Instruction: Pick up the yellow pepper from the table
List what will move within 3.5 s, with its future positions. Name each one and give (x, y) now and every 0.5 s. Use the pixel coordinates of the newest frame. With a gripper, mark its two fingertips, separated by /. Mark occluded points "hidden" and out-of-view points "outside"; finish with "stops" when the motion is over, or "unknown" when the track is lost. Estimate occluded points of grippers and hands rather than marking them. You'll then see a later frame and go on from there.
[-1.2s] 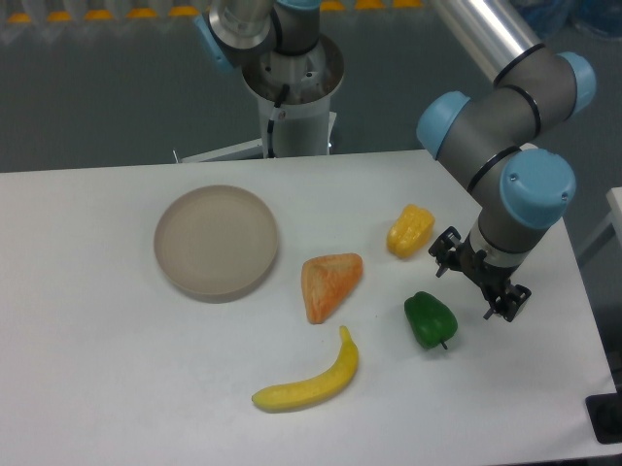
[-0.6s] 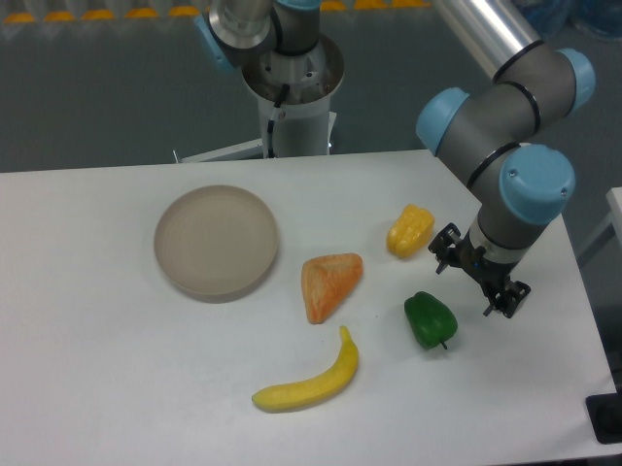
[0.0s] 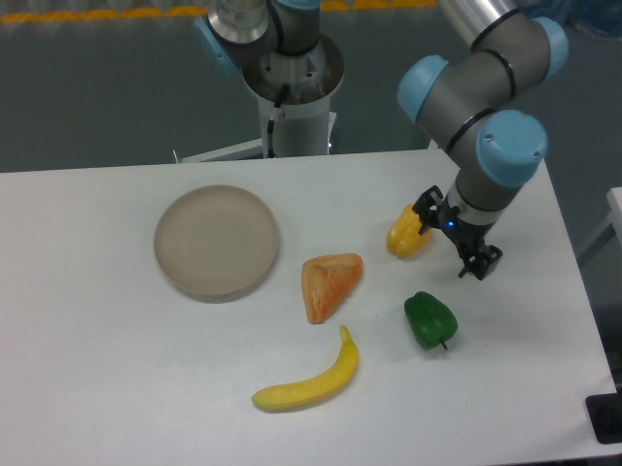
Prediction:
yellow pepper: (410, 231) (410, 231) (410, 231) (406, 237) (432, 243) (437, 259) (442, 276) (446, 289)
gripper: (462, 273)/(425, 233) (436, 238)/(403, 202) (425, 235)/(388, 204) (419, 244)/(395, 228) (437, 245)/(436, 244) (451, 261)/(449, 260) (448, 281)/(448, 281) (451, 296)/(450, 295)

